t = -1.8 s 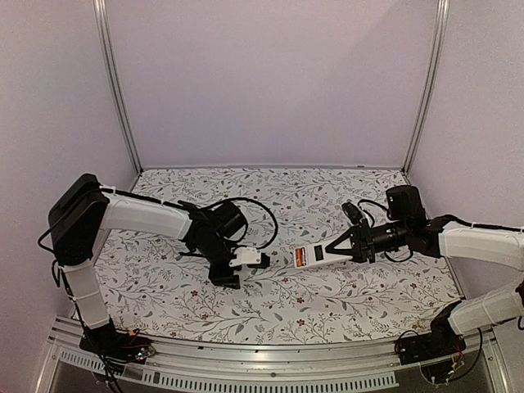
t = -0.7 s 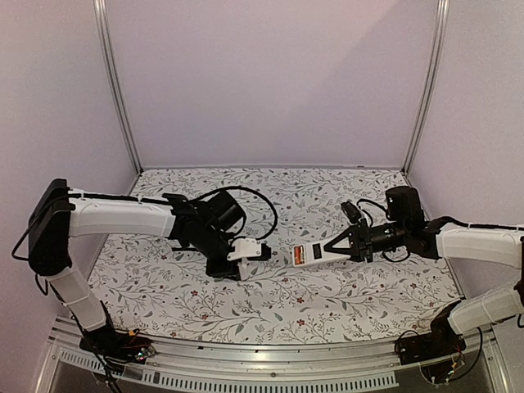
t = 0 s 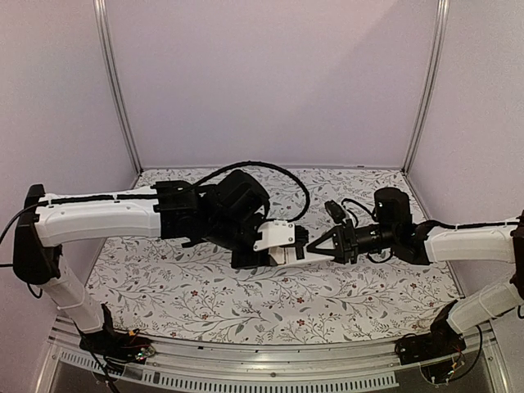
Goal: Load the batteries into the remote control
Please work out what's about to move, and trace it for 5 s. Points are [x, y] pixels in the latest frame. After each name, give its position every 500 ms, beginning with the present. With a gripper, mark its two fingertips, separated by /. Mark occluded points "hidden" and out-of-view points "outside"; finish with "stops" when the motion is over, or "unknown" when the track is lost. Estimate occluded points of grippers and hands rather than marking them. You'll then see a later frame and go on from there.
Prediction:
white remote control: [302, 253] [300, 252] [300, 251] [300, 251] [300, 251] [292, 263] [285, 275] [286, 281] stops
white battery cover: [278, 255] [278, 256] [278, 256] [277, 255] [277, 253] [260, 245] [245, 239] [247, 251] [243, 281] [238, 295] [237, 296]
robot's left gripper: [275, 245]/[275, 264] [275, 244]/[275, 265] [274, 243]/[275, 265] [273, 243]/[274, 265] [273, 242]/[273, 264] [251, 225]/[255, 245] [241, 233]/[246, 252] [243, 244]/[248, 263] [246, 262]/[250, 280] [251, 269]/[255, 293] [241, 265]/[247, 281]
robot's right gripper: [308, 250]/[309, 252] [306, 247]/[307, 250] [306, 249]/[306, 251] [306, 248]/[306, 251] [306, 249]/[307, 252] [302, 261]/[303, 263] [287, 273]/[289, 275] [286, 276]/[298, 282] [307, 269]/[325, 274] [308, 262]/[322, 268] [311, 262]/[323, 267]

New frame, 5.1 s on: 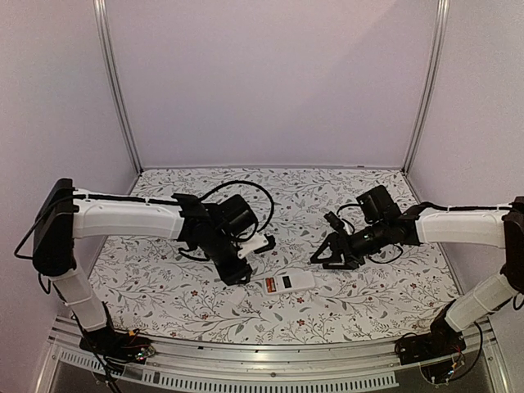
white battery cover: [237, 296] hidden hidden [260, 277] [270, 259] [276, 250] [279, 248] [280, 251] [282, 247] [276, 259] [271, 270]
robot's left gripper: [240, 269]/[248, 284] [237, 292]/[244, 302] [243, 300]/[243, 300] [262, 282]/[262, 282] [269, 259]/[269, 259] [267, 253]/[267, 253] [270, 251]/[270, 251] [272, 252]/[271, 253] [225, 183]/[219, 232] [253, 245]/[251, 286] [266, 261]/[262, 291]
robot's right gripper: [312, 260]/[324, 266] [317, 258]/[329, 264] [318, 257]/[329, 263] [321, 250]/[330, 253] [332, 237]/[323, 223] [318, 249]/[299, 224] [299, 259]/[283, 239] [288, 251]/[287, 249] [289, 242]/[289, 242] [273, 265]/[273, 265] [269, 271]/[269, 271]

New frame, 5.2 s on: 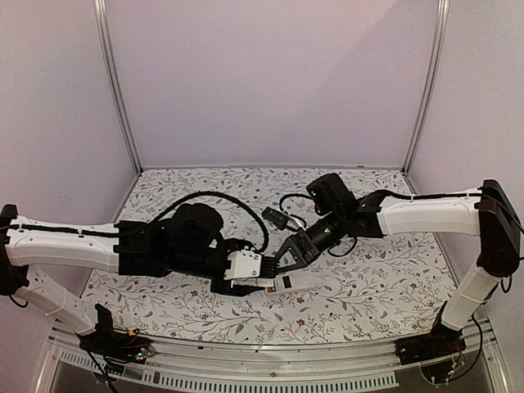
robot's left gripper: [266, 262]/[263, 289] [267, 264]/[265, 285] [266, 275]/[268, 292] [263, 279]/[267, 294] [267, 278]/[271, 293] [267, 279]/[271, 294] [266, 277]/[269, 291] stops
robot's right gripper: [269, 271]/[269, 271] [270, 266]/[271, 268] [290, 253]/[294, 256] [285, 268]/[288, 269] [281, 276]/[283, 277] [277, 276]/[279, 277] stops

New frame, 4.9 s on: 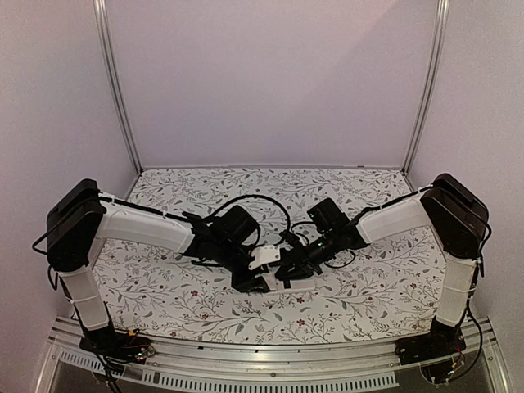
white battery cover: [270, 282] [264, 286] [260, 288] [260, 288] [260, 288] [261, 285] [264, 282] [265, 282] [268, 282] stops
robot's left gripper: [267, 274]/[267, 291] [265, 272]/[266, 291] [250, 277]/[252, 306] [256, 274]/[259, 302] [255, 279]/[257, 301] [257, 281]/[258, 296] [261, 273]/[261, 288] [263, 274]/[263, 289] [264, 276]/[265, 291] [267, 277]/[268, 292] [266, 272]/[268, 288]

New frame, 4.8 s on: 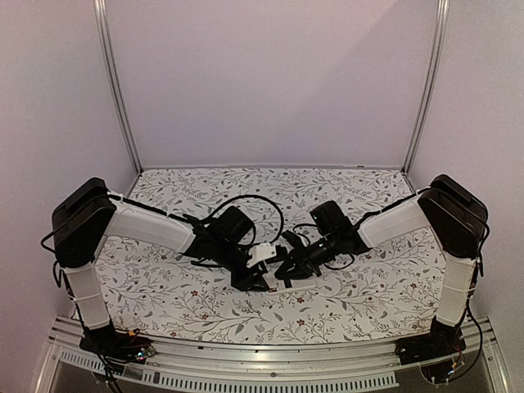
robot's left gripper: [266, 275]/[268, 290] [267, 274]/[269, 289] [268, 276]/[270, 291] [268, 276]/[270, 292] [267, 276]/[269, 292] [265, 273]/[267, 290] [256, 260]/[263, 291] [254, 263]/[262, 296] [263, 270]/[267, 304] [267, 272]/[270, 298] [267, 275]/[269, 295]
robot's right gripper: [277, 275]/[278, 276] [277, 275]/[278, 276] [277, 275]/[278, 277] [276, 278]/[278, 280] [275, 279]/[278, 281] [273, 279]/[276, 281] [276, 269]/[280, 272] [284, 262]/[289, 264] [286, 265]/[292, 268] stops

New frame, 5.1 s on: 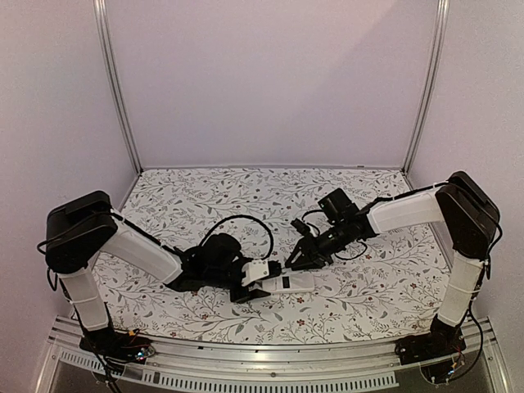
robot's left gripper: [266, 275]/[269, 295] [265, 268]/[269, 296] [233, 230]/[256, 259] [212, 233]/[239, 245] [229, 258]/[247, 265] [254, 278]/[265, 281] [264, 282]/[268, 282] [269, 280]/[272, 281] [265, 283]/[272, 285] stops
robot's right gripper: [287, 265]/[293, 268] [285, 267]/[290, 270] [269, 272]/[271, 273] [269, 280]/[270, 281] [272, 283]/[273, 283] [272, 283]/[273, 283] [272, 283]/[273, 284] [275, 283]/[277, 283] [293, 260]/[300, 262] [315, 282]/[324, 284] [314, 287]/[322, 288]

